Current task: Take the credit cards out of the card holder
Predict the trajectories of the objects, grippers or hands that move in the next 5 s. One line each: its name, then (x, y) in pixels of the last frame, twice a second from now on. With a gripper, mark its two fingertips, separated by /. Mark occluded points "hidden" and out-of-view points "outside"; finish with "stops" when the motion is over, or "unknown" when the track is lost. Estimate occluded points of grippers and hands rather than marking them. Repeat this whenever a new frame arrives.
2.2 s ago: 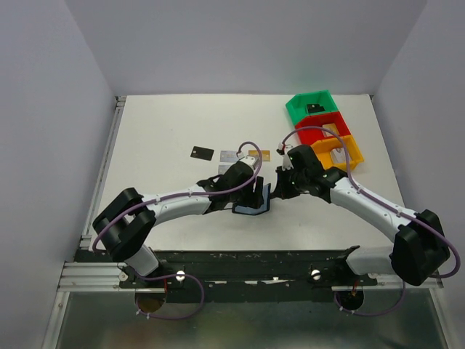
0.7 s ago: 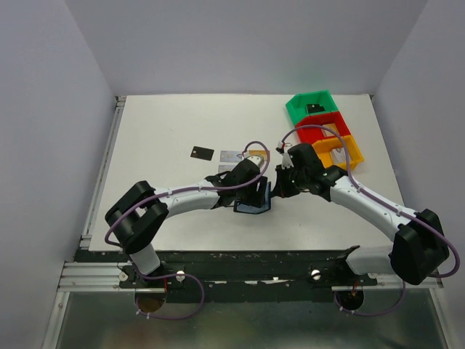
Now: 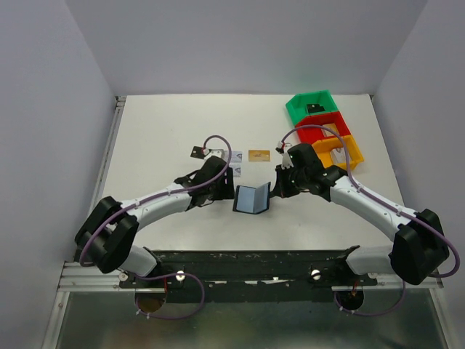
robot's left gripper: (218, 194)/(236, 193) (247, 192)/(261, 193) (253, 197)/(268, 199) (250, 195)/(265, 198) (249, 199)/(264, 201) (251, 199)/(267, 202) (252, 199)/(268, 202) (251, 200)/(266, 203) (238, 195)/(254, 197) (214, 200)/(230, 198) (227, 188)/(239, 187)
robot's right gripper: (274, 192)/(274, 192) (274, 192)/(274, 192) (274, 193)/(274, 193) (274, 193)/(274, 193) (273, 193)/(273, 193) (273, 193)/(273, 193) (273, 193)/(273, 193) (273, 193)/(273, 193) (273, 193)/(273, 193) (273, 194)/(278, 193) (276, 182)/(282, 180)

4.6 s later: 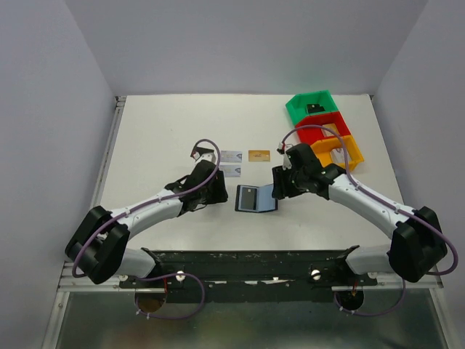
robot's left gripper: (213, 197)/(228, 195) (236, 187)/(242, 187) (244, 193)/(244, 193) (243, 199)/(243, 199) stops
robot's right gripper: (273, 194)/(285, 191) (270, 184)/(273, 183) (252, 198)/(255, 198) (253, 199)/(256, 200) (255, 199)/(259, 200) (256, 199)/(260, 200) (256, 199)/(260, 200) (254, 199)/(258, 200) (254, 200)/(258, 200) (252, 200)/(255, 201) (248, 199)/(251, 200)

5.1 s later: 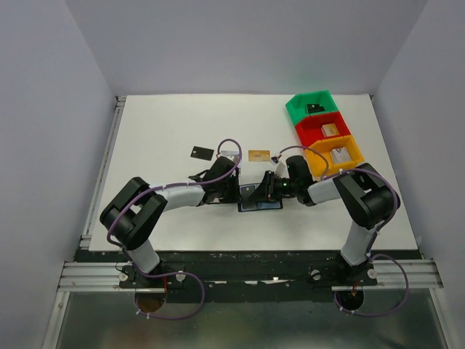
black credit card: (249, 197) (250, 198) (253, 198) (255, 197) (257, 197) (259, 197) (264, 195) (269, 185) (259, 200) (250, 213) (249, 214)
robot's left gripper: (243, 201)/(243, 201) (243, 201)/(245, 200) (242, 201)/(245, 200) (243, 200)/(243, 200) (243, 200)/(243, 200) (243, 200)/(243, 200) (242, 201)/(242, 201) (234, 199)/(241, 198) (223, 168)/(236, 175) (237, 193)/(240, 203) (239, 202)/(240, 210)
robot's right gripper: (248, 199)/(251, 200) (249, 201)/(251, 202) (251, 202)/(254, 203) (253, 202)/(256, 203) (255, 202)/(258, 202) (258, 200)/(259, 201) (265, 201)/(265, 201) (275, 193)/(275, 193) (258, 206)/(258, 206) (254, 219)/(254, 219) (253, 218)/(253, 218)

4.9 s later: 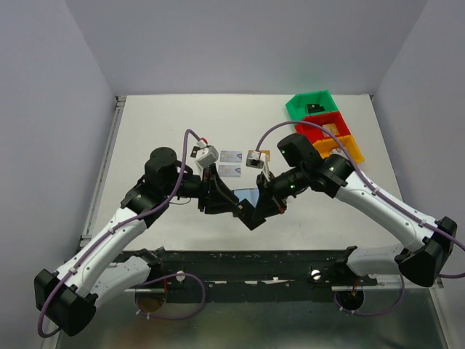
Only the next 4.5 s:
black credit card: (249, 214) (249, 214) (236, 197) (209, 170) (195, 159) (196, 163) (199, 166) stops
robot's left gripper: (239, 201)/(240, 209) (239, 206)/(239, 208) (235, 203)/(235, 203) (194, 159)/(194, 159) (186, 148)/(186, 148) (190, 160)/(190, 160) (191, 162)/(192, 161) (184, 168)/(191, 163) (153, 167)/(172, 154) (147, 190)/(168, 175)
robot's right gripper: (253, 218)/(253, 218) (252, 218)/(252, 218) (251, 218)/(257, 203) (271, 194)/(287, 180) (259, 205)/(273, 194) (257, 206)/(271, 195) (256, 206)/(269, 195) (256, 206)/(270, 195) (281, 186)/(303, 181) (288, 185)/(312, 182)

